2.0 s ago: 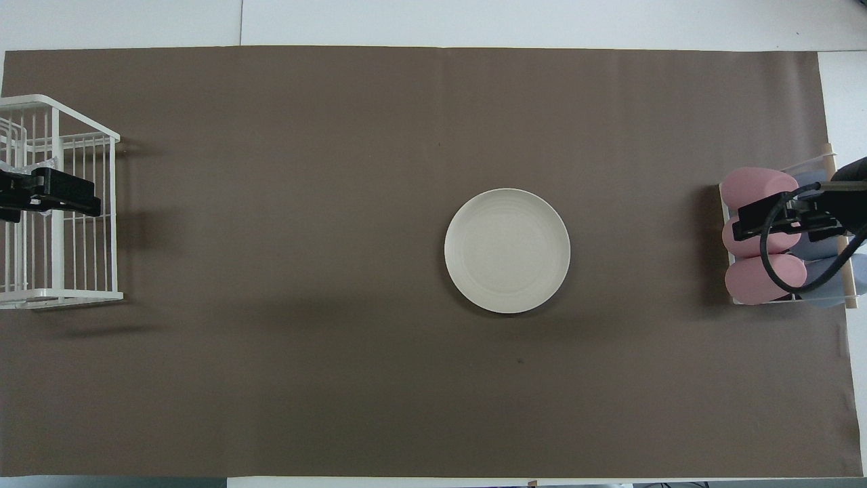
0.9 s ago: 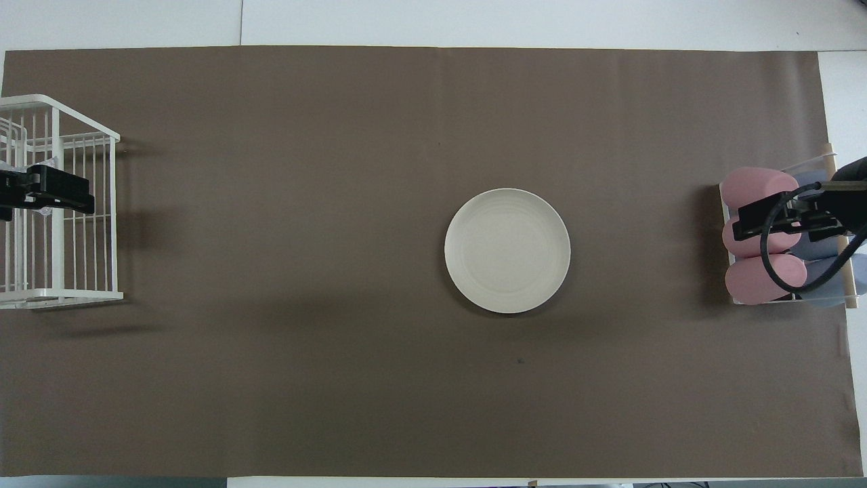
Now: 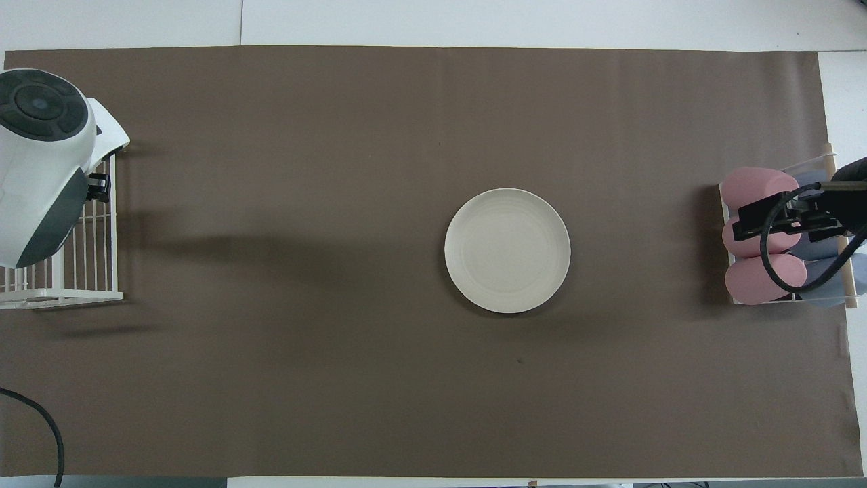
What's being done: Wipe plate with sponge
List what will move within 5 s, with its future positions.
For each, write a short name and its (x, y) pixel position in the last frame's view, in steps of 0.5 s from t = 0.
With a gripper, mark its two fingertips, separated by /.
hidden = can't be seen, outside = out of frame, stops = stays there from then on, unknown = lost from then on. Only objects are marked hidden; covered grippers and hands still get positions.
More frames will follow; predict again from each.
silver mesh sponge: hidden hidden hidden hidden hidden hidden (177, 174) (218, 188) hidden (287, 263) hidden
robot's left gripper: (77, 197)/outside (82, 189)/(11, 174) (78, 185)/(14, 170) (51, 183)/(33, 179) (33, 174)/(29, 173) (84, 171)/(81, 171) (151, 158)/(148, 159) (207, 176)/(206, 178) (249, 216)/(249, 217) (270, 244)/(270, 245) (281, 248)/(282, 249)
robot's right gripper: (809, 232)/(738, 231) (780, 244)/(708, 228) (679, 248)/(621, 203) (576, 268)/(540, 204) (471, 285)/(446, 218) (392, 285)/(379, 220) (344, 317)/(333, 253) (341, 316)/(330, 251) (340, 315)/(329, 250) (338, 277)/(330, 211) (335, 286)/(326, 222)

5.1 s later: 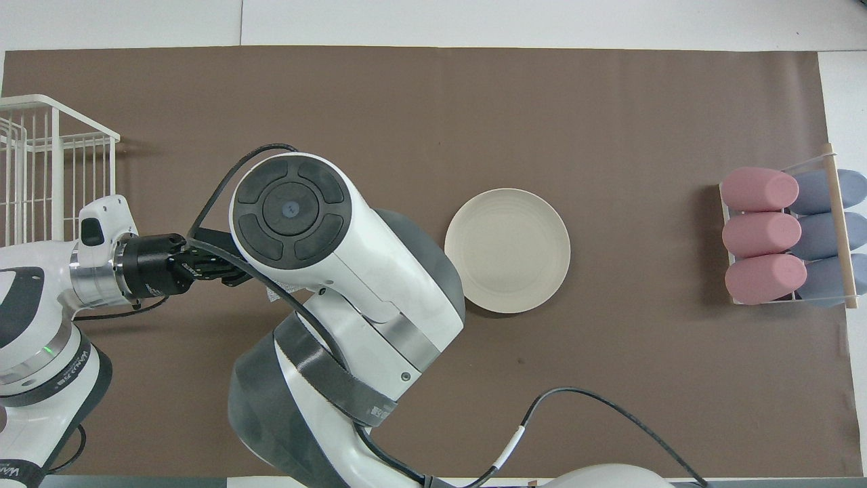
silver mesh sponge: hidden hidden hidden hidden (432, 230) (481, 264) (508, 268) (530, 264) (520, 262) (480, 265) (499, 254)
robot's left gripper: (283, 248)/(284, 250) (284, 248)/(285, 250) (286, 249)/(287, 251) (276, 242)/(288, 259) (210, 238)/(214, 263) (185, 251)/(168, 273) stops
robot's right gripper: (335, 286)/(326, 222) (331, 274)/(326, 237) (331, 262)/(329, 254) (348, 265)/(346, 258) (459, 222)/(457, 216) (497, 263)/(494, 258) (508, 272)/(505, 268) (550, 250)/(546, 246) (525, 252)/(522, 248) (484, 257)/(481, 253) (504, 245)/(501, 241)

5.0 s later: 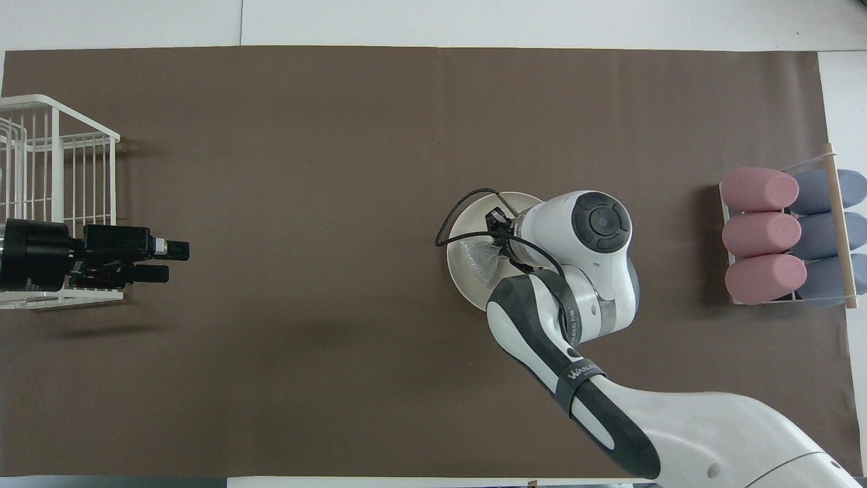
silver mesh sponge: (499, 255) (531, 240) (482, 265) (466, 274) (458, 264) (445, 268) (412, 285) (400, 290) (401, 288) stops
robot's left gripper: (184, 250)/(165, 272) (184, 250)/(165, 272) (184, 250)/(166, 272) (185, 250)/(167, 272) (188, 251)/(169, 272) (205, 248)/(196, 265) (283, 239)/(277, 252) (347, 254)/(334, 262) (366, 264)/(352, 271) (372, 265)/(370, 267) (373, 266)/(373, 266)
robot's right gripper: (503, 246)/(499, 242) (538, 230)/(535, 226) (493, 251)/(489, 247) (475, 262)/(472, 258) (471, 257)/(468, 252) (465, 259)/(462, 253) (418, 287)/(416, 280) (419, 284)/(416, 278) stops

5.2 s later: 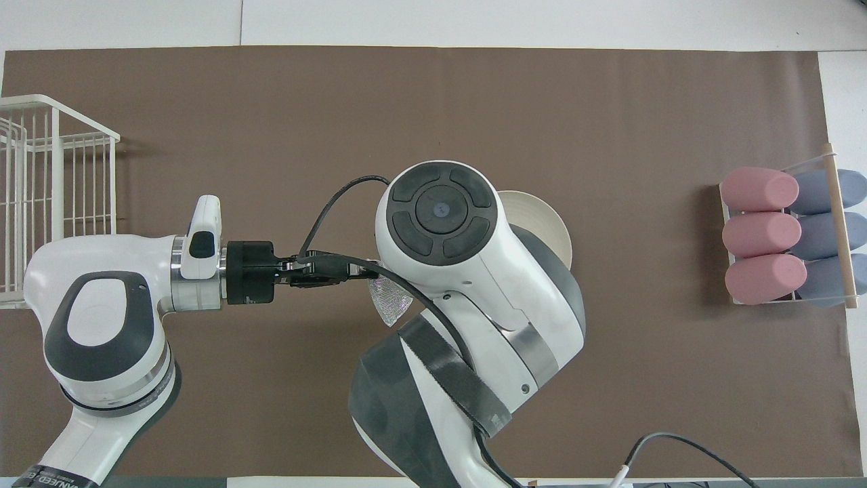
silver mesh sponge: (406, 286) (406, 288) (385, 286) (332, 291) (269, 291) (196, 290) hidden hidden hidden (35, 192) (34, 196)
robot's left gripper: (373, 266)/(373, 266) (373, 265)/(373, 266) (359, 260)/(359, 261) (307, 271)/(306, 272) (252, 272)/(250, 272) (187, 265)/(185, 266) (124, 269)/(122, 268) (50, 232)/(48, 232) (19, 188)/(16, 187) (21, 175)/(19, 175) (40, 177)/(38, 177)
robot's right gripper: (423, 280)/(420, 273) (449, 285)/(423, 239) (552, 238)/(498, 197) (687, 216)/(618, 204) (720, 211)/(652, 206) (763, 203)/(694, 202) (801, 191)/(731, 189) (796, 213)/(725, 211) (800, 224)/(727, 222) (775, 209)/(704, 214) (768, 210)/(697, 216)

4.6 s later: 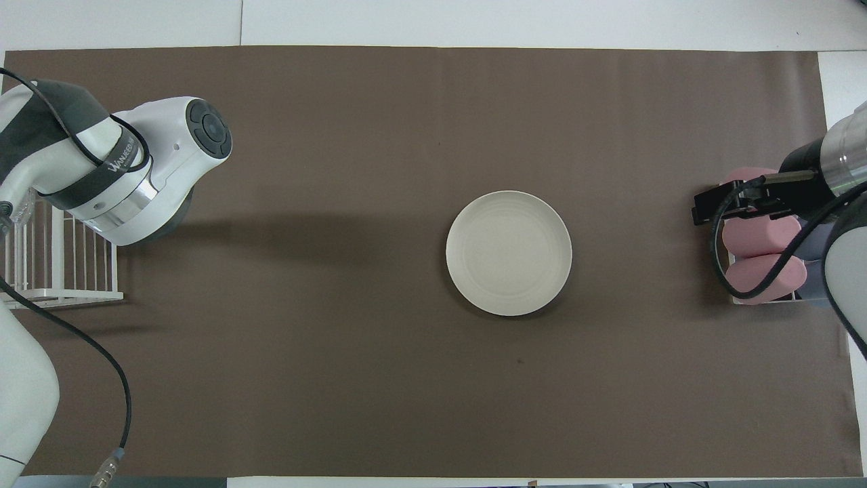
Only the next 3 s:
robot's left gripper: (24, 176)/(22, 175) (46, 178)/(42, 177) (82, 179)/(22, 168) (95, 174)/(20, 171) (106, 154)/(30, 171) (92, 199)/(17, 224) (117, 227)/(46, 244)
robot's right gripper: (769, 210)/(698, 215) (770, 210)/(699, 215) (780, 208)/(709, 212) (810, 206)/(738, 208) (828, 206)/(756, 205) stops

